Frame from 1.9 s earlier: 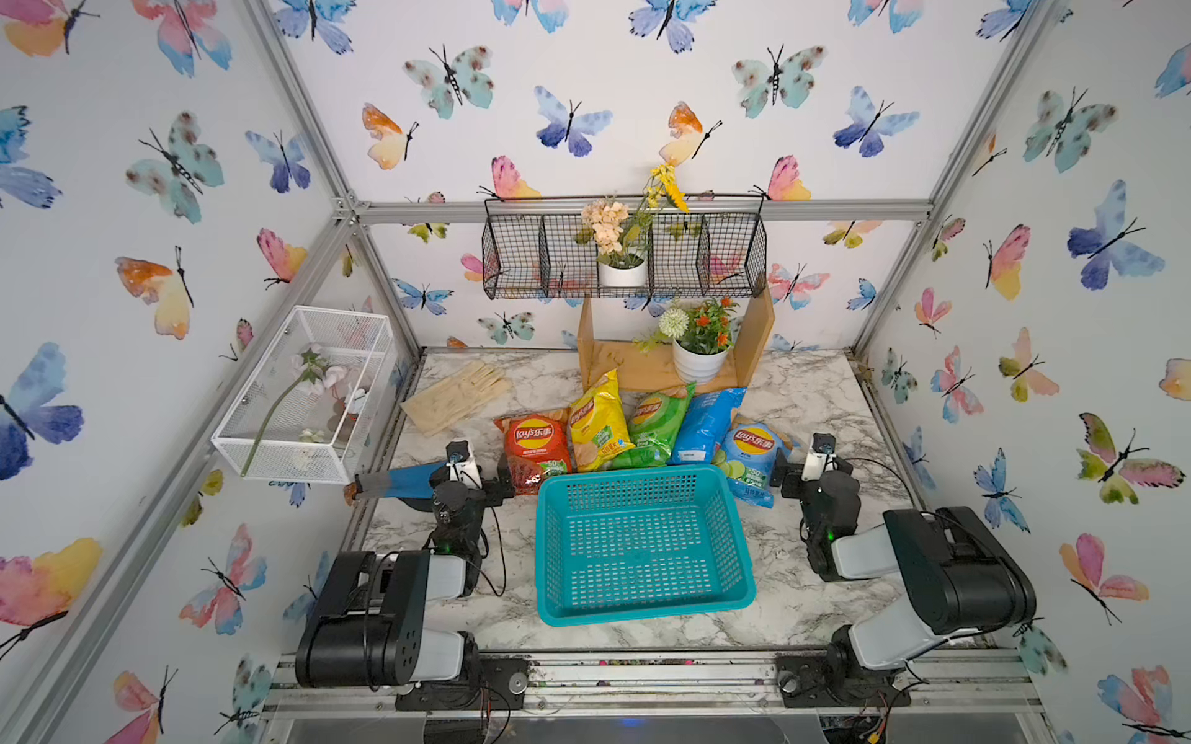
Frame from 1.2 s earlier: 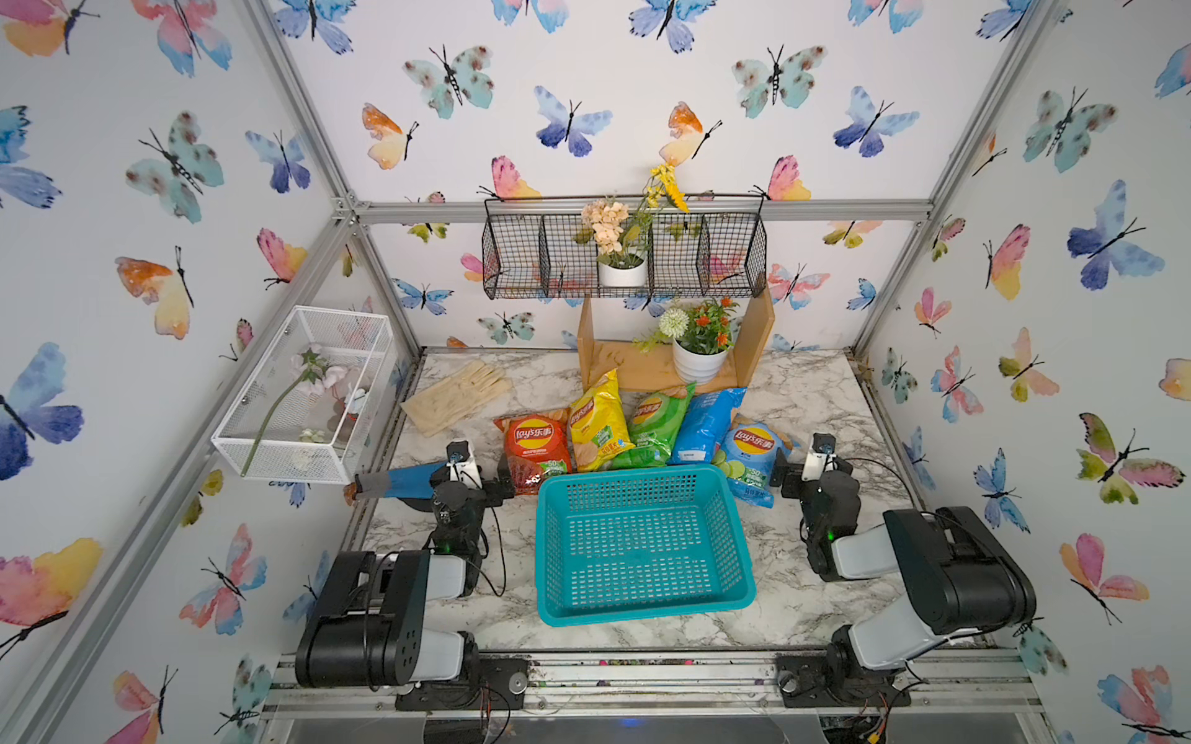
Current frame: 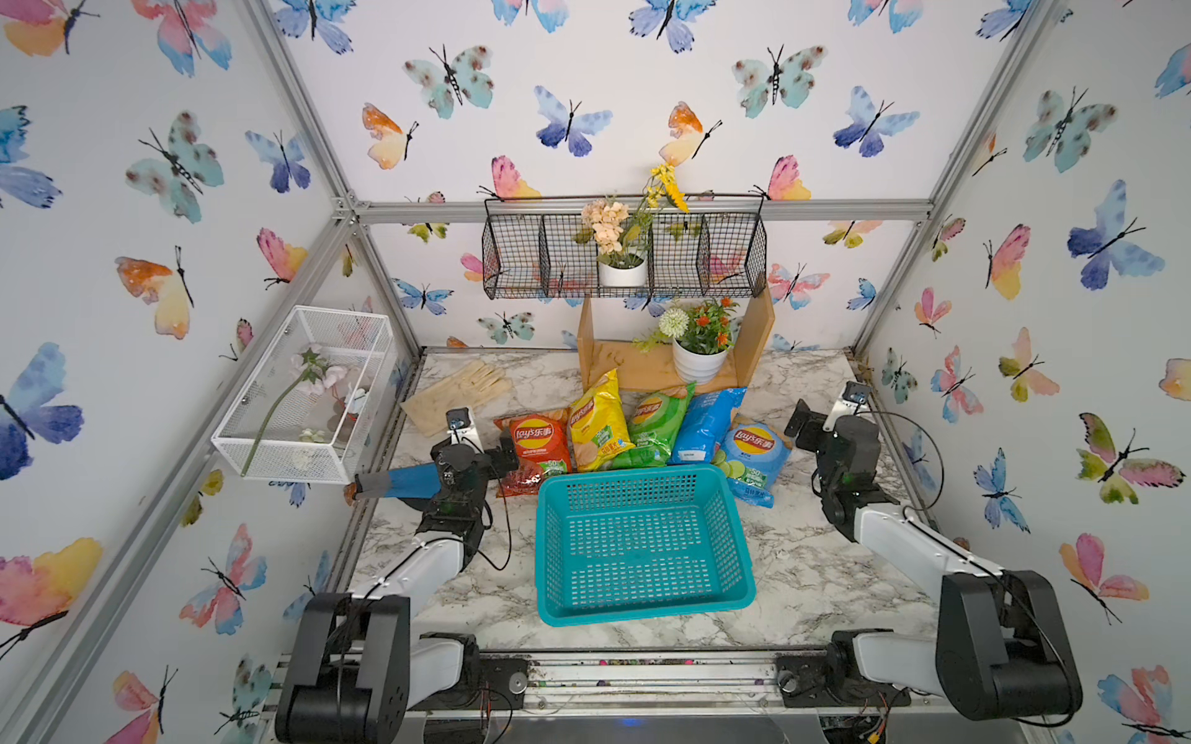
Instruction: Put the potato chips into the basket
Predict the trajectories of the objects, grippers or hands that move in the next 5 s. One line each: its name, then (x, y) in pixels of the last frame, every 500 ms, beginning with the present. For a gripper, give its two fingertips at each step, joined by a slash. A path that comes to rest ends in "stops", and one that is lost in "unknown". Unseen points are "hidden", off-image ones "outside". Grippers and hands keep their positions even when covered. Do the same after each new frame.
light blue chip bag: (750, 458) (750, 458) (750, 458) (750, 458) (750, 458) (752, 450) (756, 428) (755, 423) (736, 416) (692, 411) (625, 407)
robot's left gripper: (459, 436)/(507, 429) (452, 425)/(497, 403) (506, 445)/(540, 429) (550, 485)/(584, 479) (545, 493)/(579, 484) (549, 473)/(583, 469) (616, 446)/(652, 467) (663, 481)/(704, 518) (680, 474)/(729, 514) (642, 443)/(690, 471) (604, 432)/(652, 452)
robot's right gripper: (800, 402)/(849, 415) (781, 422)/(817, 437) (765, 481)/(788, 493) (758, 496)/(779, 507) (760, 495)/(770, 501) (779, 467)/(780, 467) (801, 397)/(803, 398) (801, 387)/(802, 388) (789, 371)/(790, 372) (689, 374)/(690, 375) (619, 363)/(620, 364)

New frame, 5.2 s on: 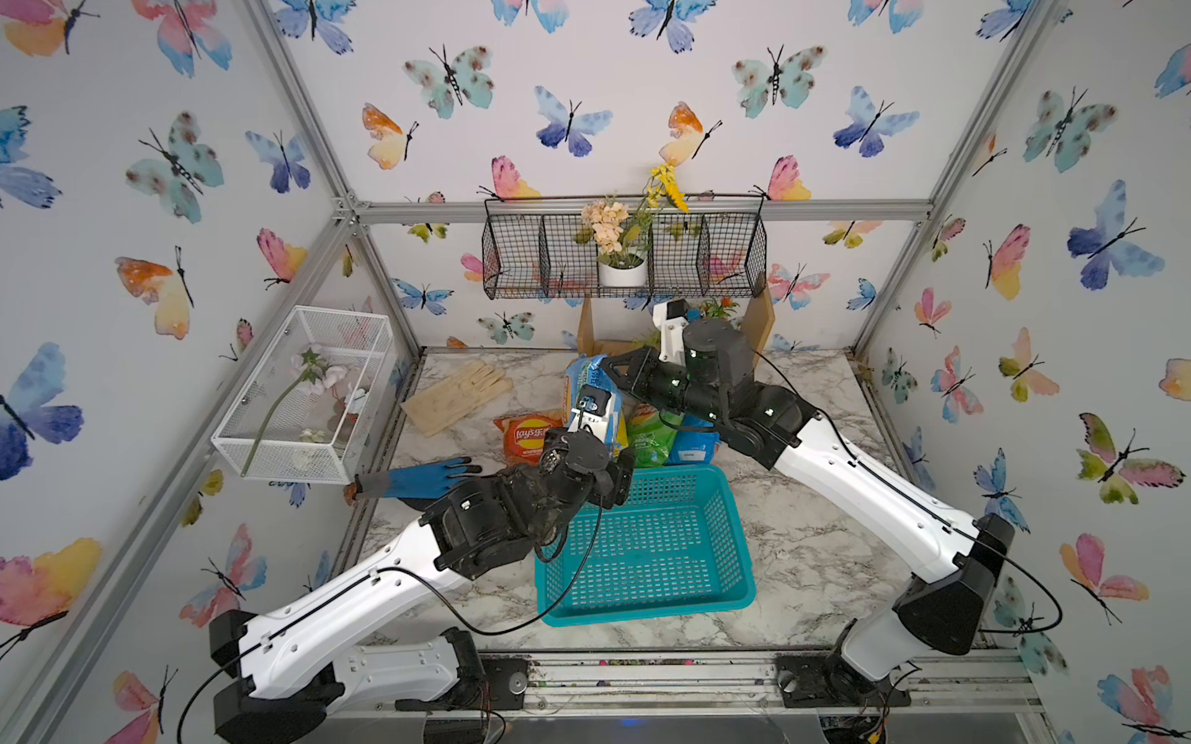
light blue chip bag: (594, 405) (579, 404) (577, 418) (569, 451) (568, 498) (564, 539) stops
robot's left gripper: (585, 434)/(631, 450) (571, 446)/(608, 458) (581, 451)/(583, 451) (579, 471)/(581, 472) (577, 526)/(578, 527) (569, 557)/(570, 557) (541, 571)/(563, 574) (508, 543)/(545, 544) (514, 499)/(563, 506) (542, 479)/(594, 491) (544, 499)/(592, 507)
robot's right gripper: (604, 361)/(605, 362) (588, 360)/(589, 361) (585, 363)/(587, 364) (575, 364)/(598, 371) (605, 390)/(630, 390) (607, 473)/(625, 471) (586, 518)/(601, 514) (584, 523)/(602, 519) (628, 470)/(658, 462) (696, 452)/(726, 454) (695, 449)/(721, 456)

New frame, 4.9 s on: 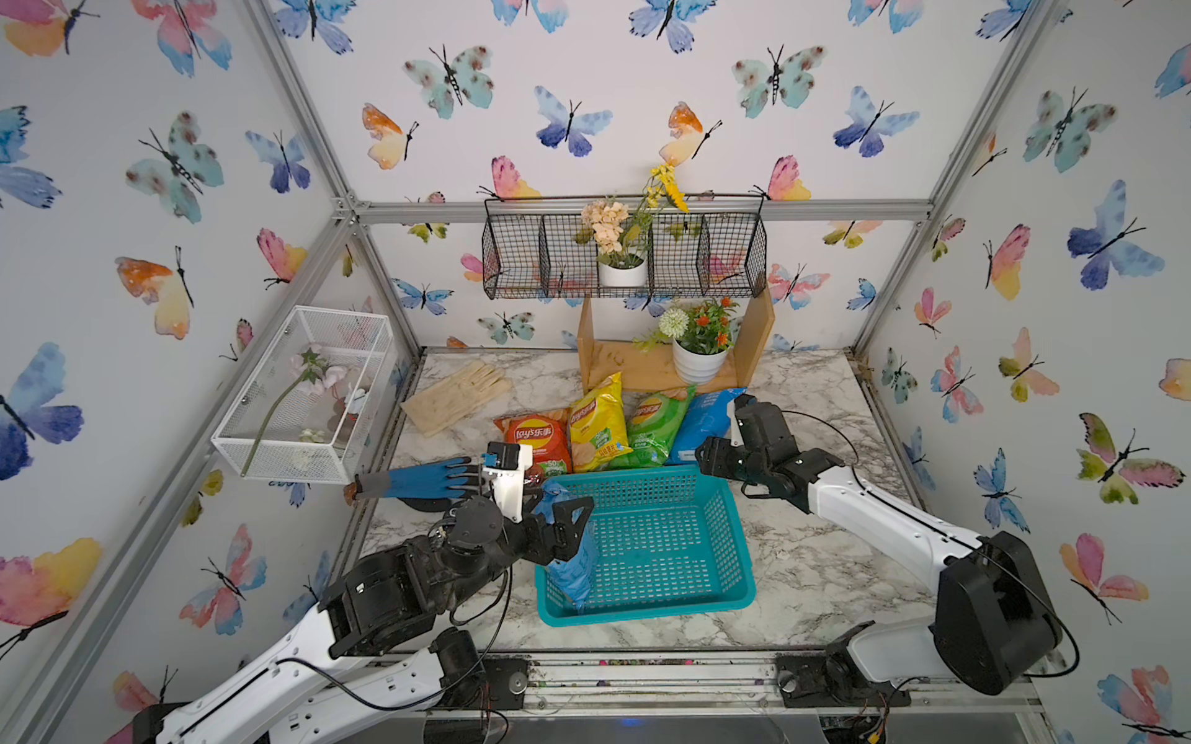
dark blue chip bag: (703, 426) (704, 426) (707, 428) (728, 421) (728, 403) (693, 411) (662, 438) (648, 449) (647, 451) (646, 465) (647, 493)
robot's left gripper: (544, 492)/(593, 502) (543, 502)/(590, 509) (546, 502)/(594, 509) (560, 488)/(608, 500) (591, 458)/(633, 483) (605, 441)/(637, 469) (619, 446)/(647, 478) (622, 450)/(645, 477) (626, 453)/(646, 475) (633, 461)/(635, 463) (623, 480)/(624, 481)
robot's right gripper: (697, 452)/(724, 457) (693, 448)/(712, 454) (710, 445)/(711, 446) (753, 420)/(754, 421) (754, 374)/(755, 375) (710, 395)/(711, 395) (668, 421)/(669, 421) (659, 428)/(660, 428) (654, 434)/(655, 434) (653, 433)/(654, 433) (658, 420)/(673, 419)

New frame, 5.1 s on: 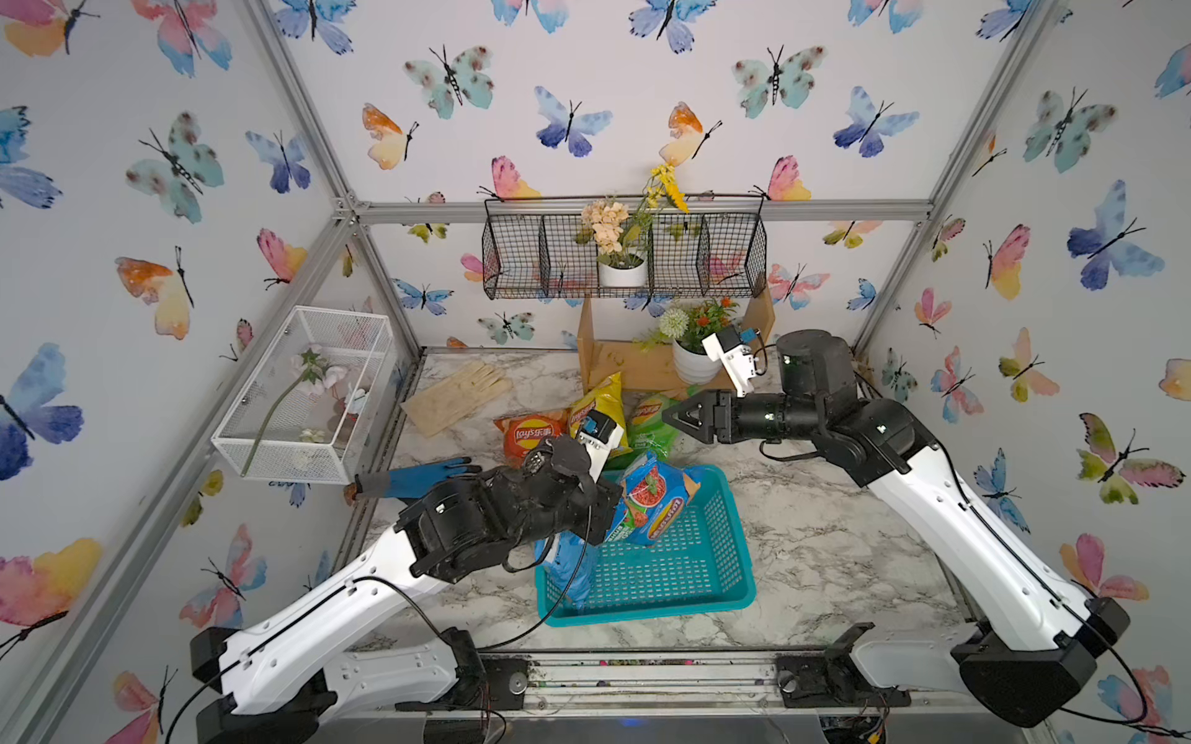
dark blue chip bag: (648, 498) (624, 527) (611, 539) stops
robot's left gripper: (618, 490)/(619, 491) (605, 515)/(606, 515) (593, 527)/(594, 527) (557, 517)/(592, 512) (543, 489)/(585, 487) (507, 454)/(565, 456) (508, 458)/(565, 462) (504, 468)/(560, 470) (495, 479)/(550, 479) stops
robot's right gripper: (663, 416)/(679, 415) (670, 492)/(678, 491) (642, 529)/(648, 527) (634, 533)/(640, 531) (636, 508)/(648, 503) (655, 451)/(692, 438) (680, 426)/(711, 426) (687, 403)/(714, 415) (679, 390)/(699, 405) (679, 396)/(692, 407) (683, 400)/(684, 401)

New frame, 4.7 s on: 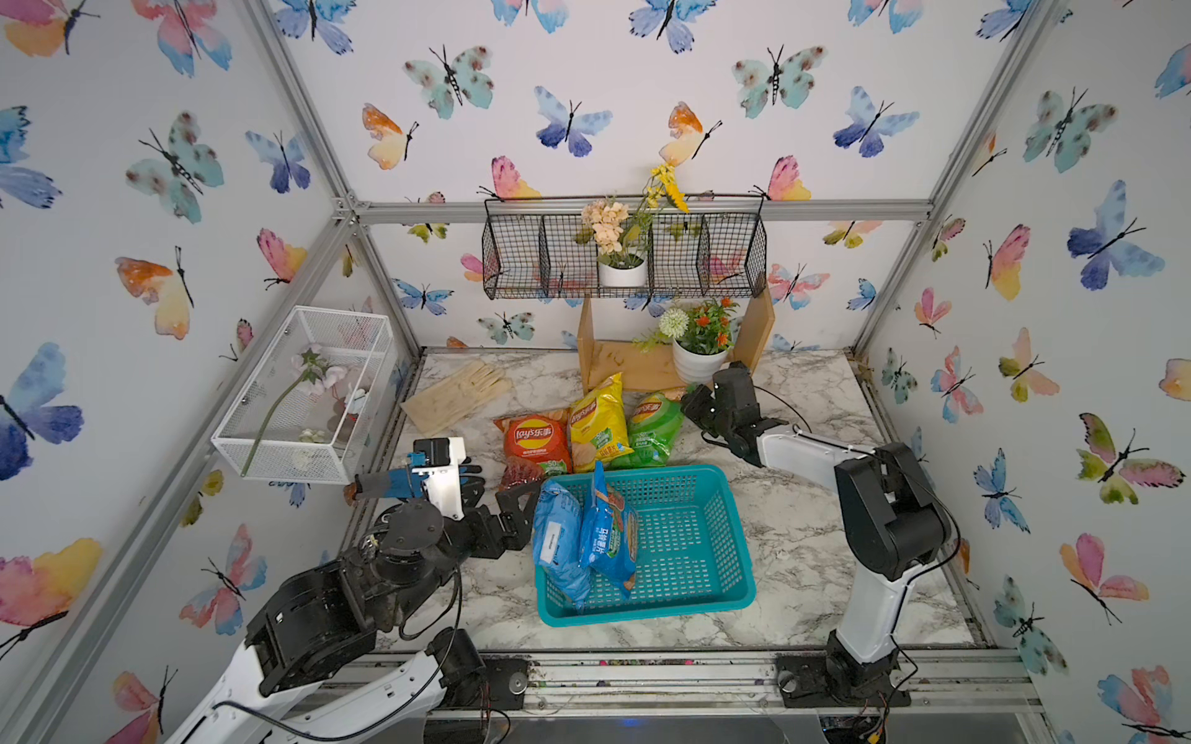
green chip bag: (651, 430) (665, 425) (681, 419) (685, 439) (687, 472) (692, 490) (695, 498) (695, 500) (692, 501) (657, 492) (647, 497)
robot's left gripper: (485, 486)/(540, 486) (493, 472)/(550, 475) (502, 456)/(561, 461) (555, 436)/(613, 447) (592, 416)/(643, 456) (631, 409)/(674, 459) (640, 401)/(677, 444) (666, 427)/(679, 446) (671, 437)/(671, 438) (661, 449)/(662, 450) (648, 456)/(649, 457)
robot's right gripper: (683, 397)/(686, 400) (687, 393)/(687, 394) (701, 376)/(702, 377) (697, 384)/(699, 383) (690, 421)/(691, 421) (690, 444)/(690, 443) (692, 448)/(692, 448) (692, 450)/(691, 449) (691, 450)/(691, 449) (690, 447)/(692, 435) (707, 428)/(723, 418)

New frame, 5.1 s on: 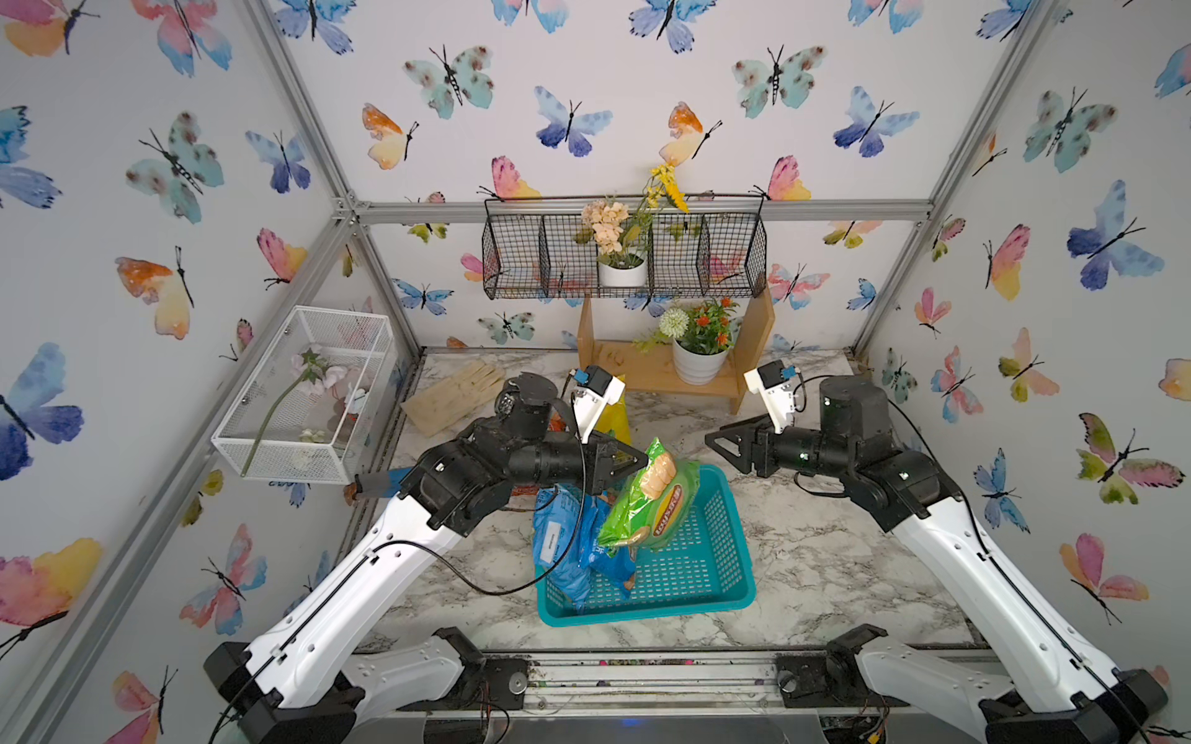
green chip bag: (649, 500) (658, 529) (649, 534) (645, 537) (644, 533) (645, 524) stops
robot's left gripper: (646, 460)/(647, 460) (649, 487)/(650, 488) (640, 498)/(641, 498) (638, 499)/(638, 499) (631, 495)/(637, 496) (609, 474)/(643, 476) (540, 446)/(580, 442) (489, 484)/(527, 470) (477, 498)/(505, 474) (489, 512)/(508, 484) (505, 519)/(514, 497)
robot's right gripper: (705, 440)/(720, 432) (704, 473)/(716, 468) (698, 500)/(710, 496) (676, 522)/(687, 517) (674, 524)/(685, 520) (675, 524)/(688, 521) (680, 509)/(698, 503) (690, 467)/(712, 458) stops

